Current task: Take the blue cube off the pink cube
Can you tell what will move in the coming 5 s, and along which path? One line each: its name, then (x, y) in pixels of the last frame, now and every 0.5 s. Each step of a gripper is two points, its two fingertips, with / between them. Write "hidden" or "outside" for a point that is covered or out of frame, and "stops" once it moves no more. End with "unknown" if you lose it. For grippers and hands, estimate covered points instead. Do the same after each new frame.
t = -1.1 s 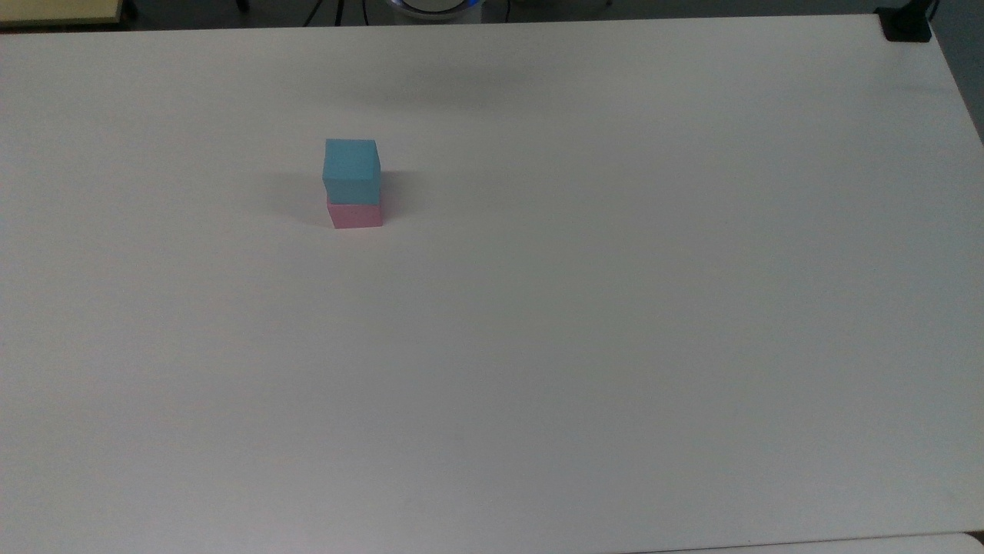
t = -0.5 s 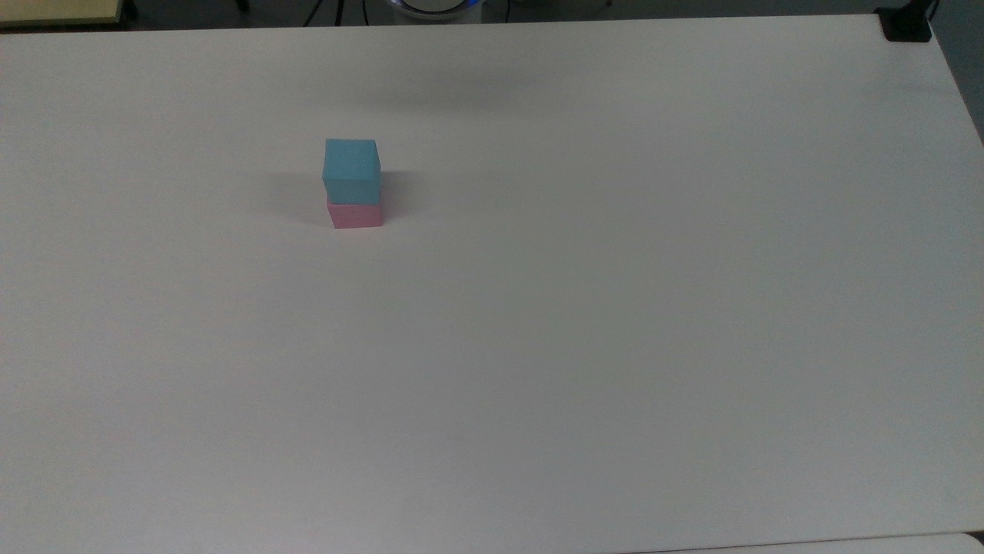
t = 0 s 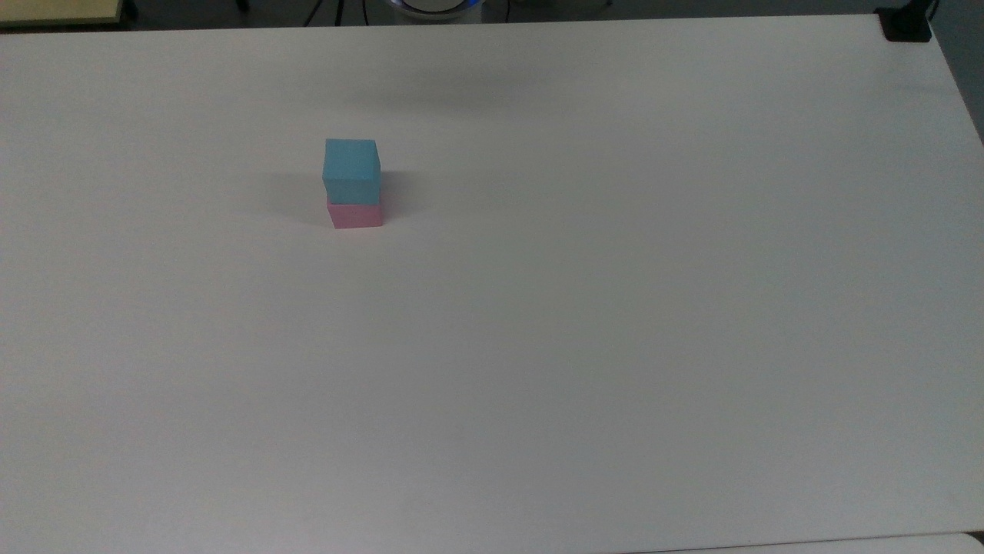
blue cube: (352, 171) (352, 171) (352, 171) (352, 171) (351, 172) (295, 147) (247, 134) (233, 141) stops
gripper: outside outside (283, 100)/(358, 100) (319, 162)/(389, 166) (326, 166)/(380, 170) (288, 151)/(333, 152) (209, 123)/(252, 121) (209, 145)/(254, 141) (188, 146)/(252, 144) (189, 119)/(256, 122) (240, 35)/(314, 55)

